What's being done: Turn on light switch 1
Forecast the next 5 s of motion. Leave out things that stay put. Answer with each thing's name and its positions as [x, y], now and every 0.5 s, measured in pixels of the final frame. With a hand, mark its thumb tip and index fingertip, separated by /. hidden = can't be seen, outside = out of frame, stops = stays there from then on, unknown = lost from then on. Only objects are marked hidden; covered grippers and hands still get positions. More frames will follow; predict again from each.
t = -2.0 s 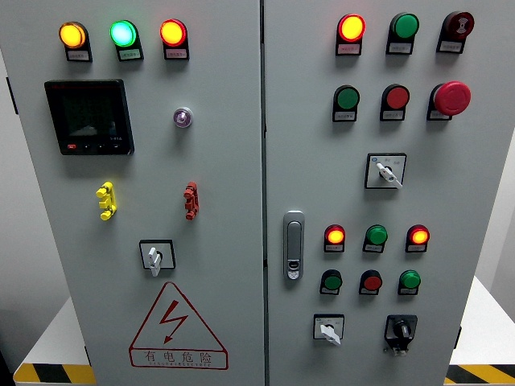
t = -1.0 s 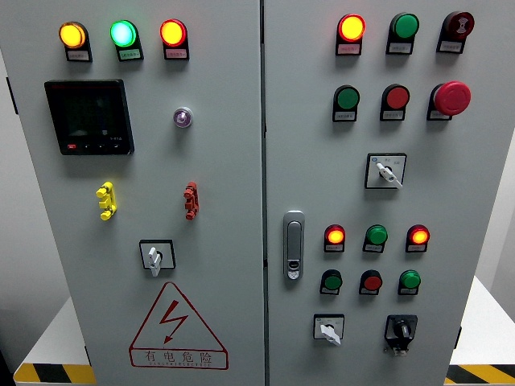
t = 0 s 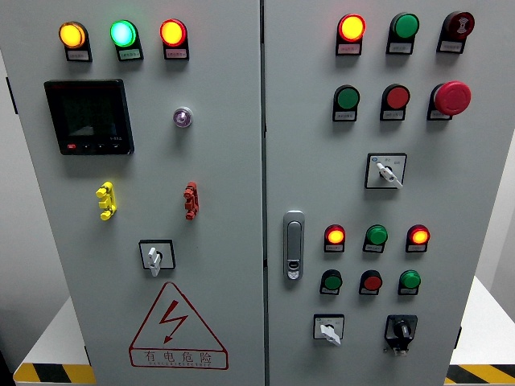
grey robot hand: outside outside outside [134, 374]/[142, 362] [141, 321]/[143, 312] [151, 288]/[143, 286] [149, 273]/[138, 277] [162, 268]/[146, 269] [162, 262]/[147, 265] [167, 261]/[150, 270] [165, 258]/[150, 270]

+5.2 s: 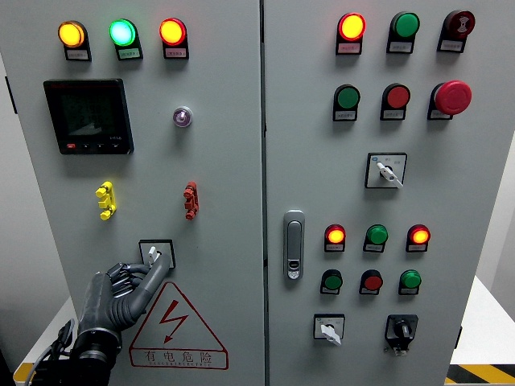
grey robot hand: [164, 257]/[150, 269] [164, 257]/[150, 269] [163, 256]/[150, 269] [165, 250]/[150, 265] [164, 250]/[150, 266] [160, 251]/[150, 266] [158, 251]/[149, 266] [156, 251]/[149, 266] [161, 250]/[149, 266] [168, 252]/[149, 270] [166, 262]/[150, 279]

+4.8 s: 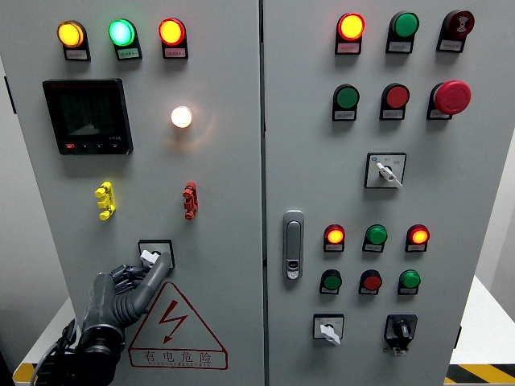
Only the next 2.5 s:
grey robot hand: [166, 256]/[149, 273] [167, 272]/[151, 289] [152, 313]/[139, 324] outside outside outside

